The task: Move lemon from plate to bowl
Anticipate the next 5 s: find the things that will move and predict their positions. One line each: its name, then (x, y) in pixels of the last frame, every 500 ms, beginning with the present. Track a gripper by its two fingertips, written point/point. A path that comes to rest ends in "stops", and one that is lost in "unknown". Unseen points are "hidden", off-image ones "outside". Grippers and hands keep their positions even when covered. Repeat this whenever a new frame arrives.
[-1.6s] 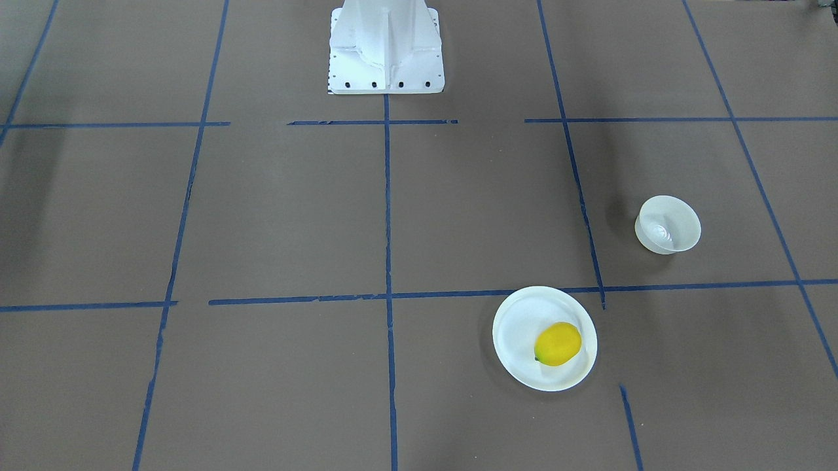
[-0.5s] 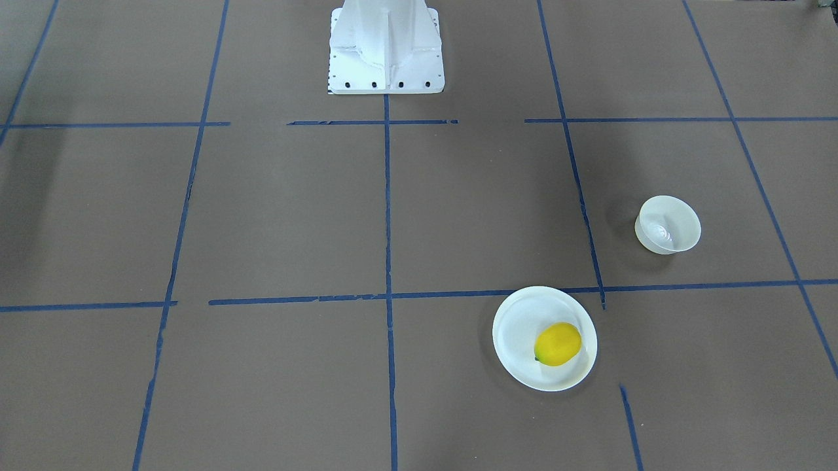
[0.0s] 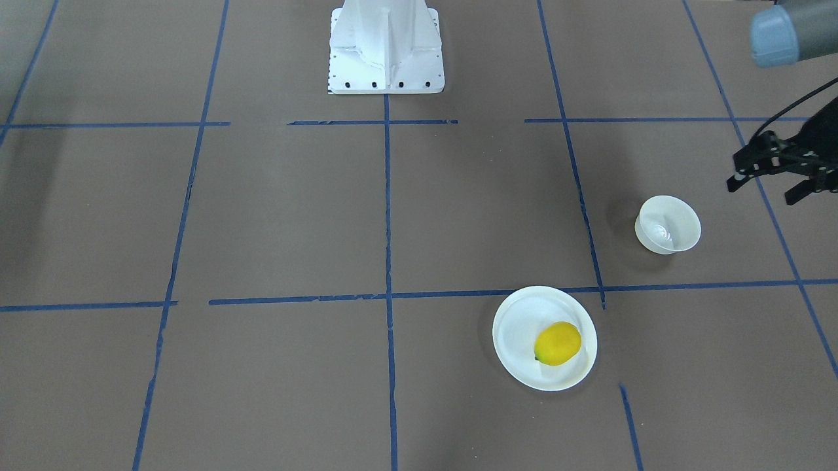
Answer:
yellow lemon: (558, 344) (558, 344) (558, 344) (558, 344) (558, 344) (558, 344) (558, 344) (558, 344) (558, 344) (558, 343) (586, 308)
robot's left gripper: (753, 209)/(698, 195) (657, 239)/(604, 229) (609, 296)/(558, 290) (582, 325)/(532, 320) (579, 338)/(530, 333) (578, 346)/(529, 341) (577, 348)/(529, 343) (573, 350)/(525, 345) (571, 354)/(523, 349) (568, 355)/(525, 350) (583, 357)/(538, 351)

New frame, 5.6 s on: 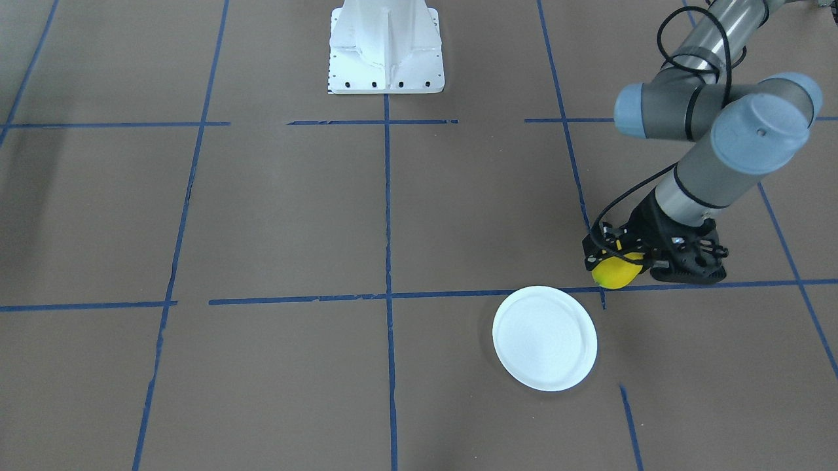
yellow lemon: (617, 268) (644, 245) (672, 221) (686, 208) (666, 223) stops
robot's left gripper: (633, 273)/(588, 268) (681, 226)/(639, 224) (705, 214)/(666, 212) (694, 216)/(655, 214) (692, 223)/(649, 220) (689, 219)/(646, 215) (766, 230)/(714, 222) outside/(837, 213) outside outside outside

